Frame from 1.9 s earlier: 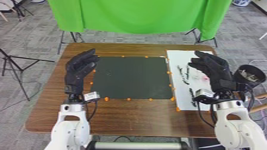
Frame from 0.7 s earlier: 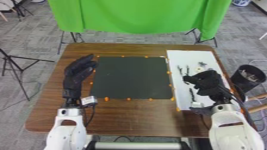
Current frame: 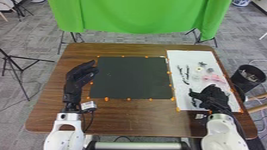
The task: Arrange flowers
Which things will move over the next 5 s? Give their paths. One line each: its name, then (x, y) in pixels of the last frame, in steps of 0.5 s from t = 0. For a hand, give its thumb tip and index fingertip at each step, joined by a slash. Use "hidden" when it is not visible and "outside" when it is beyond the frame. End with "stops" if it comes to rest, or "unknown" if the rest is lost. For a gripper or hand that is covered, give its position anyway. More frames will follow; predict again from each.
single dark green stem: (193, 97) (193, 97) (193, 97) (193, 97) (192, 97) (190, 99) (175, 93) (157, 87) (140, 85) (123, 86) (111, 88)
left robot hand: (93, 74)/(94, 61) (95, 74)/(96, 61) (96, 75)/(97, 61) (96, 75)/(98, 61) (96, 75)/(98, 61) (96, 75)/(98, 61) (83, 78)/(83, 65) (66, 81)/(65, 70) (61, 84)/(59, 74) (63, 87)/(61, 77) (65, 89)/(63, 79)
right robot hand: (189, 94)/(203, 90) (189, 98)/(199, 90) (189, 100)/(197, 91) (190, 99)/(196, 92) (190, 98)/(194, 93) (189, 100)/(192, 94) (173, 93)/(176, 87) (154, 85)/(157, 79) (137, 83)/(140, 77) (121, 85)/(124, 79) (109, 87)/(112, 82)

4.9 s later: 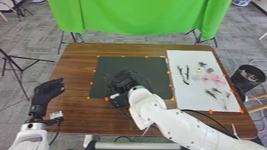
left robot hand: (65, 89)/(63, 79) (68, 89)/(67, 80) (70, 90)/(69, 80) (72, 89)/(71, 80) (72, 89)/(71, 79) (73, 89)/(70, 79) (73, 89)/(70, 79) (72, 89)/(71, 79) (72, 89)/(71, 80) (72, 89)/(69, 78) (70, 91)/(65, 76)
right robot hand: (108, 86)/(112, 81) (110, 89)/(113, 84) (109, 90)/(113, 85) (107, 89)/(112, 85) (106, 88)/(112, 84) (108, 93)/(110, 84) (107, 91)/(111, 82) (127, 71)/(135, 64) (180, 58)/(193, 52) (211, 83)/(226, 76) (215, 97)/(228, 89)

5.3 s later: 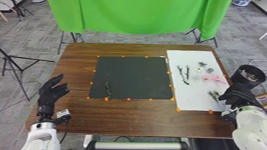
three-branched leafy sprig: (220, 99) (220, 99) (220, 99) (219, 97) (200, 88) (164, 79) (141, 78) (134, 80) (126, 82) (122, 84) (123, 84)
left robot hand: (69, 91)/(63, 75) (69, 90)/(63, 75) (69, 90)/(63, 76) (69, 90)/(64, 76) (70, 90)/(64, 76) (69, 90)/(64, 76) (70, 90)/(65, 76) (72, 90)/(67, 76) (73, 91)/(68, 76) stops
right robot hand: (219, 99)/(228, 90) (217, 94)/(230, 86) (216, 96)/(229, 90) (215, 97)/(225, 91) (198, 86)/(207, 81) (163, 78)/(171, 72) (140, 77)/(147, 71) (133, 79)/(139, 73) (126, 81)/(131, 75) (122, 82)/(127, 77) (122, 82)/(127, 78)

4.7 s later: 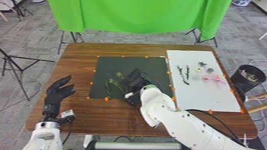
right robot hand: (122, 82)/(127, 78) (121, 82)/(128, 78) (121, 82)/(129, 78) (121, 82)/(130, 77) (133, 72)/(142, 67) (144, 62)/(155, 57) (156, 63)/(168, 56) (167, 67)/(180, 58) (174, 71)/(186, 62) (178, 75)/(188, 66) (177, 75)/(186, 68)

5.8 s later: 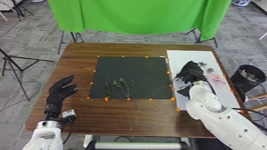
forked dark green stem: (181, 79) (174, 73) (164, 71) (158, 75) (158, 80) (158, 81) (157, 83) (156, 83) (148, 82) (147, 87) (149, 89)
right robot hand: (176, 76)/(183, 70) (172, 67)/(177, 62) (164, 60)/(169, 54) (156, 62)/(162, 55) (151, 73)/(159, 64) (149, 80)/(157, 70) (152, 83)/(156, 75) (153, 84)/(156, 76) (144, 82)/(146, 74) (144, 87)/(145, 80) (147, 89)/(148, 82)

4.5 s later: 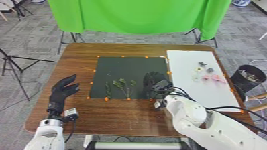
right robot hand: (144, 87)/(145, 80) (147, 89)/(148, 82) (147, 89)/(148, 82) (146, 91)/(148, 81) (143, 92)/(148, 79) (146, 88)/(151, 74) (162, 79)/(168, 67) (178, 69)/(185, 60) (191, 63)/(199, 56) (192, 69)/(198, 62) (192, 75)/(198, 68)

